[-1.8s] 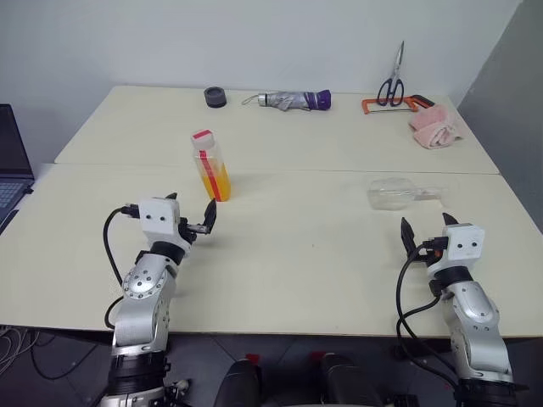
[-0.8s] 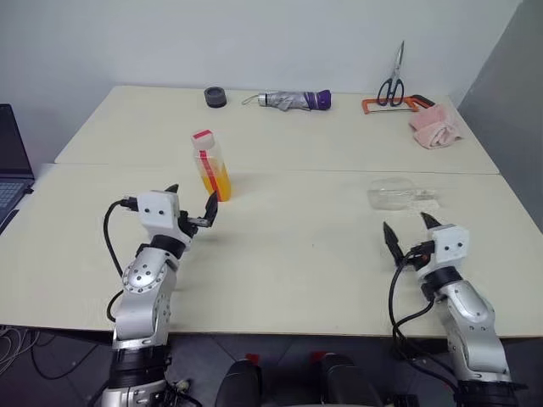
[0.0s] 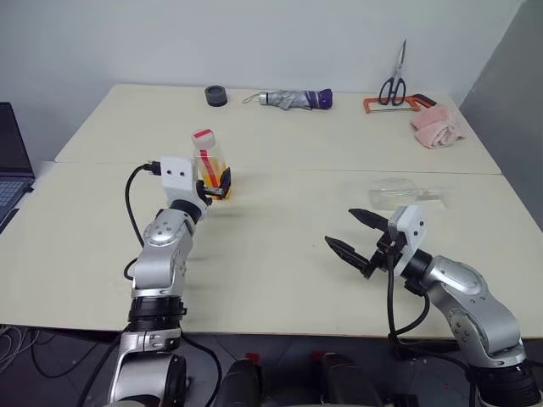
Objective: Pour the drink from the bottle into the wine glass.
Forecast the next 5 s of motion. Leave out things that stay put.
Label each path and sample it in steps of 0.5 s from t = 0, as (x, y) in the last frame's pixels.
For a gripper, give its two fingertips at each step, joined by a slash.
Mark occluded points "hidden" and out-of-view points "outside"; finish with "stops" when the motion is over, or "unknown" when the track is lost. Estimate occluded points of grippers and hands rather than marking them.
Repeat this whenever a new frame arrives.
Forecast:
clear bottle with orange drink: (212, 170) (212, 170) (212, 170) (212, 170) (213, 170) (229, 173) (255, 180) (281, 186) (311, 204) (320, 212) (320, 215)
bottle cap with red stripe: (203, 138) (203, 138) (203, 138) (203, 138) (204, 138) (222, 141) (250, 148) (279, 155) (312, 173) (322, 181) (323, 186)
left gripper: (191, 164)/(229, 167) (192, 154)/(231, 157) (194, 149)/(233, 153) (193, 147)/(232, 151) (197, 147)/(226, 150) (217, 150)/(240, 155) (246, 155)/(268, 164) (275, 160)/(296, 173) (311, 177)/(325, 198) (320, 184)/(332, 210) (323, 188)/(334, 214)
right gripper: (325, 237)/(348, 210) (316, 232)/(339, 204) (312, 229)/(335, 200) (312, 229)/(335, 200) (312, 230)/(334, 201) (315, 229)/(338, 199) (319, 225)/(343, 195) (322, 222)/(348, 192) (311, 203)/(340, 173) (303, 189)/(326, 166) (304, 190)/(318, 169)

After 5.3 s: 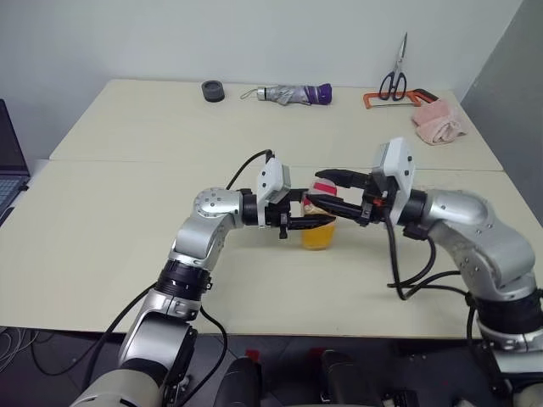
clear bottle with orange drink: (319, 218) (319, 206) (320, 203) (320, 204) (321, 206) (321, 211) (319, 201) (320, 201) (320, 202) (316, 210) (312, 211)
bottle cap with red stripe: (323, 191) (321, 175) (323, 172) (325, 173) (326, 174) (327, 178) (325, 168) (327, 169) (325, 171) (322, 180) (318, 180)
left gripper: (326, 192)/(336, 218) (321, 176)/(333, 203) (321, 174)/(333, 200) (322, 175)/(334, 201) (324, 178)/(335, 203) (328, 183)/(337, 210) (322, 172)/(334, 198) (324, 174)/(335, 198) (324, 175)/(334, 199) (323, 184)/(332, 209) (319, 185)/(327, 211)
right gripper: (305, 196)/(315, 174) (311, 200)/(333, 165) (313, 182)/(336, 153) (310, 176)/(331, 157) (309, 176)/(327, 160) (314, 188)/(327, 163) (314, 179)/(349, 149) (304, 172)/(342, 150) (307, 170)/(328, 156) (305, 184)/(318, 166) (303, 189)/(318, 164)

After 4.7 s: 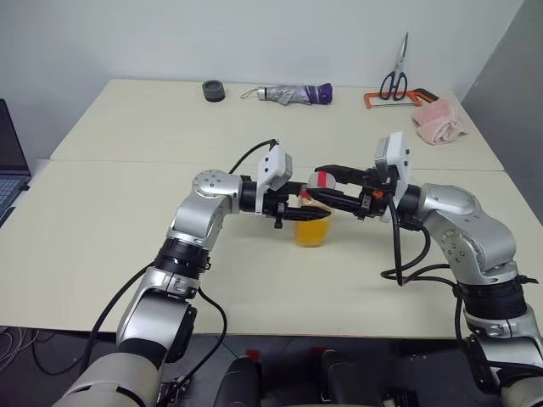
clear bottle with orange drink: (315, 214) (311, 209) (308, 206) (308, 206) (308, 206) (307, 206) (307, 206) (306, 206) (305, 206) stops
bottle cap with red stripe: (322, 183) (316, 178) (314, 176) (314, 175) (313, 175) (312, 175) (312, 176) (311, 176) (309, 176) stops
left gripper: (323, 188)/(331, 214) (316, 183)/(325, 208) (313, 180)/(322, 205) (313, 180)/(322, 205) (312, 180)/(322, 204) (312, 180)/(322, 204) (312, 180)/(322, 203) (311, 180)/(321, 204) (308, 179)/(319, 204) stops
right gripper: (305, 190)/(314, 170) (301, 189)/(321, 160) (299, 184)/(328, 151) (302, 181)/(332, 150) (304, 182)/(334, 152) (307, 183)/(336, 153) (309, 186)/(338, 155) (309, 192)/(337, 160) (301, 194)/(329, 160) (293, 183)/(320, 150) (293, 176)/(322, 144)

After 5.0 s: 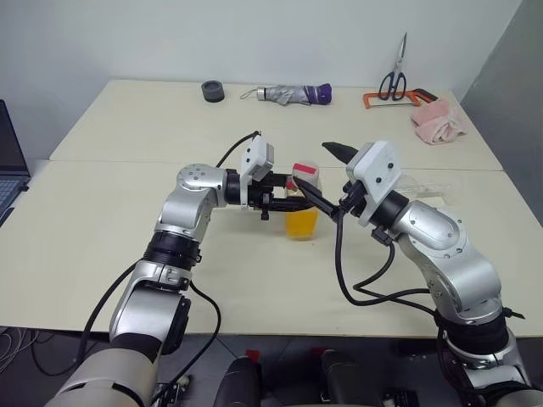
bottle cap with red stripe: (305, 174) (305, 174) (305, 174) (305, 174) (304, 173) (304, 170) (304, 169) (305, 170) (310, 169) (338, 167) (367, 165)
right gripper: (293, 176)/(322, 144) (295, 177)/(324, 144) (297, 178)/(326, 146) (299, 183)/(327, 151) (298, 186)/(325, 153) (299, 185)/(330, 149) (294, 184)/(324, 151) (287, 182)/(315, 149) (289, 179)/(313, 149) (319, 172)/(341, 150) (349, 166)/(370, 151)

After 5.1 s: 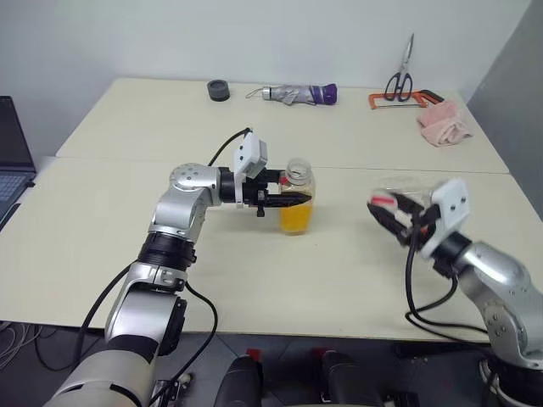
clear bottle with orange drink: (297, 197) (281, 188) (266, 179) (219, 165) (202, 159) (201, 158) (201, 158) (200, 158) (197, 158) stops
bottle cap with red stripe: (384, 203) (398, 223) (411, 242) hidden hidden hidden hidden (413, 242) stops
left gripper: (300, 174)/(312, 198) (281, 166)/(297, 186) (262, 158)/(281, 175) (209, 143)/(232, 155) (191, 141)/(217, 150) (187, 151)/(216, 161) (185, 164)/(216, 174) (196, 182)/(226, 196) (250, 201)/(266, 230) (279, 209)/(286, 246) (282, 210)/(288, 247)
right gripper: (367, 203)/(389, 192) (371, 220)/(397, 204) (374, 237)/(404, 215) (290, 225)/(312, 195) (272, 222)/(293, 191) (278, 230)/(298, 198) (287, 239)/(306, 207) (311, 243)/(332, 210) (374, 222)/(399, 188) (414, 207)/(429, 177) (422, 198)/(431, 170)

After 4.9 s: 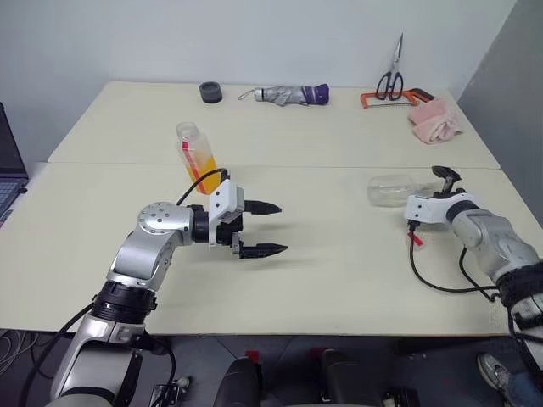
bottle cap with red stripe: (416, 241) (414, 237) (388, 231) (388, 239) (388, 242) (387, 241) (387, 241) (388, 241) (389, 242) (389, 242) (393, 243)
clear wine glass: (404, 191) (402, 189) (369, 173) (325, 172) (308, 173) (294, 178) (284, 182) (285, 182) (285, 182) (287, 182) (291, 182)
left gripper: (283, 210)/(288, 247) (278, 210)/(285, 247) (249, 209)/(262, 240) (236, 200)/(254, 228) (233, 186)/(252, 215) (234, 176)/(254, 207) (234, 174)/(254, 205) (232, 172)/(253, 203) (225, 176)/(248, 204) (203, 181)/(232, 201) (169, 179)/(203, 190)
right gripper: (422, 200)/(433, 168) (422, 188)/(424, 178) (378, 183)/(384, 174) (324, 188)/(330, 183) (301, 190)/(307, 188) (286, 196)/(294, 193) (273, 206)/(287, 197) (271, 217)/(293, 198) (289, 226)/(311, 207) (303, 249)/(323, 224) (296, 259)/(315, 227)

